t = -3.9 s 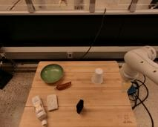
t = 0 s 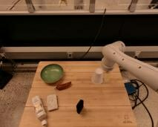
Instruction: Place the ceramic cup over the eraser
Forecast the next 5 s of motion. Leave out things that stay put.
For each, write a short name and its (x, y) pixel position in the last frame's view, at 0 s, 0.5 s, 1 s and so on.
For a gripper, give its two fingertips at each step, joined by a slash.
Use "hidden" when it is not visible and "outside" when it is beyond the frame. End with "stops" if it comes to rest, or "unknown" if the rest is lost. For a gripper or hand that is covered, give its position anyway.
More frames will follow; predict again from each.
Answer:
white ceramic cup: (98, 76) (98, 76) (98, 76) (98, 77) (97, 78) (97, 78) (97, 79) (97, 80) (97, 80) (96, 81) (96, 82)
robot's right gripper: (105, 82)/(100, 68) (103, 81)/(97, 68) (102, 82)/(96, 69) (99, 80)/(95, 72) (97, 76)/(96, 75) (96, 75)/(96, 74) (96, 74)/(96, 73) (96, 73)/(95, 72) (97, 73)/(96, 72) (97, 76)/(97, 75) (97, 79)/(97, 78)

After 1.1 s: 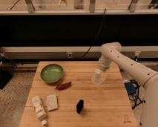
white ceramic cup: (98, 76) (98, 77) (97, 78) (97, 78) (97, 79) (97, 80) (96, 81) (96, 81) (96, 82) (94, 87) (90, 92)
robot's right gripper: (101, 82)/(96, 69) (98, 79)/(95, 73) (97, 76)/(97, 75) (96, 75)/(96, 74) (96, 74)/(96, 73) (96, 73)/(96, 73) (97, 74)/(96, 73) (98, 76)/(97, 75) (97, 80)/(96, 79) (94, 85)/(93, 84) (91, 90)/(90, 89)

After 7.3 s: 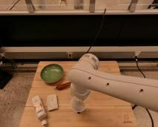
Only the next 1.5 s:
white ceramic cup: (78, 104) (79, 106) (80, 107) (81, 107)
robot's right gripper: (78, 101)/(77, 100) (79, 102)/(78, 102) (80, 104)/(78, 103) (85, 109)/(75, 99)

